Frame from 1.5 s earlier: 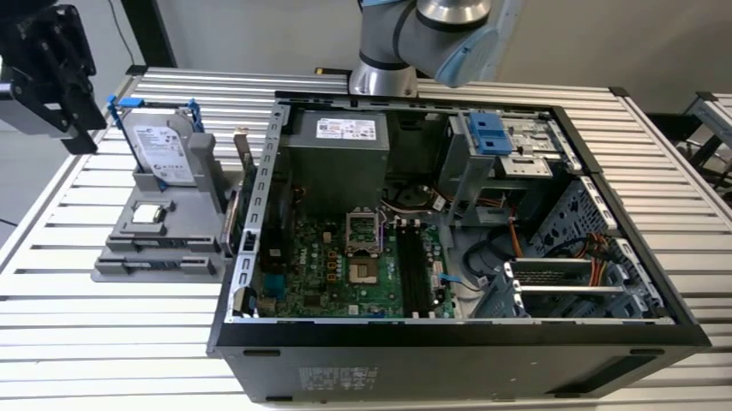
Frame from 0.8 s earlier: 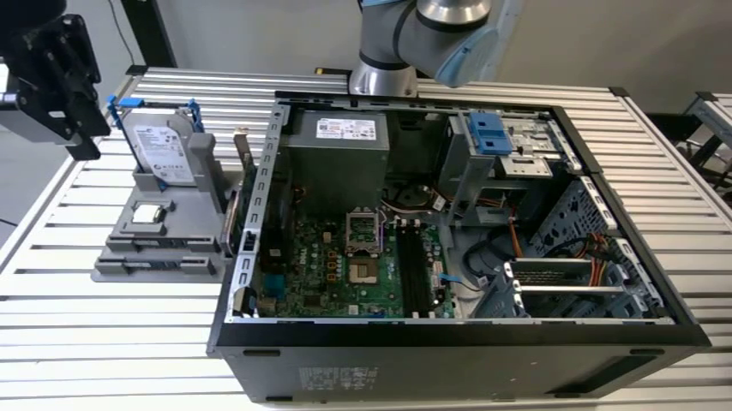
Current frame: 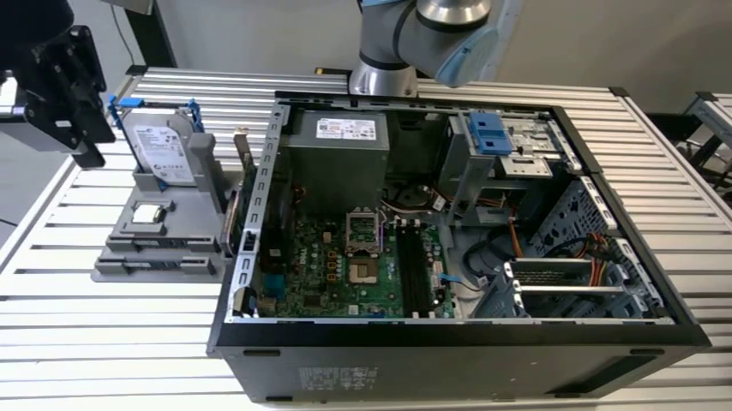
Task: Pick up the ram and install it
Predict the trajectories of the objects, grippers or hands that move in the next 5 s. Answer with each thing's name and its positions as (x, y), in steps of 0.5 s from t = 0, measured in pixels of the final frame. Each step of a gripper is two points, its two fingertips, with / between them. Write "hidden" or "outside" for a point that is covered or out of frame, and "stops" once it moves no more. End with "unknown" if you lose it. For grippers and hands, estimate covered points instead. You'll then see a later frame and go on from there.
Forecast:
gripper: (104, 113)/(78, 173) (106, 117)/(80, 177) (108, 120)/(83, 180) (111, 124)/(86, 184) (114, 129)/(87, 189) (116, 132)/(89, 192) (116, 132)/(89, 192) (118, 136)/(91, 196) (121, 142)/(95, 202) (124, 148)/(99, 208) (126, 153)/(102, 212)

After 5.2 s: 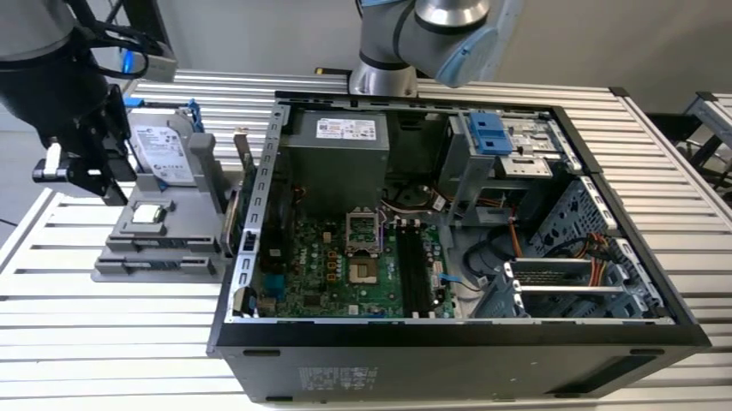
gripper: (127, 155)/(103, 214) (129, 160)/(106, 218) (131, 164)/(109, 222) (134, 169)/(112, 227) (137, 174)/(115, 232) (140, 180)/(118, 237) (141, 186)/(120, 245) (143, 194)/(122, 252) (146, 199)/(125, 257) (149, 203)/(128, 261) (152, 208)/(131, 266)

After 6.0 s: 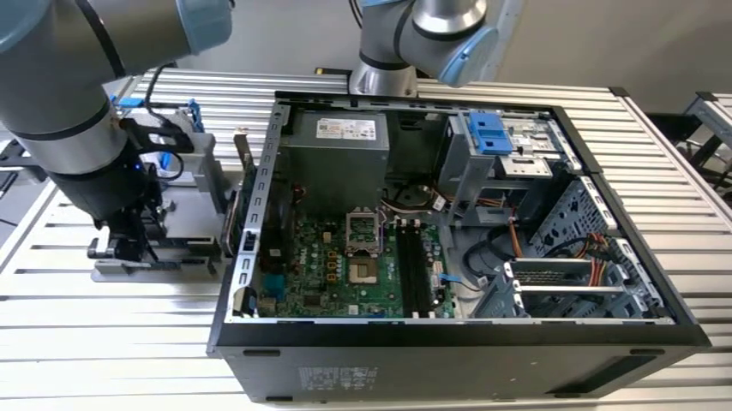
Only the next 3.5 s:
gripper: (157, 217)/(137, 274) (159, 221)/(139, 278) (160, 226)/(141, 282) (162, 229)/(142, 286) (163, 230)/(143, 287) (158, 253)/(153, 269) (156, 262)/(156, 262) (156, 262)/(156, 262)

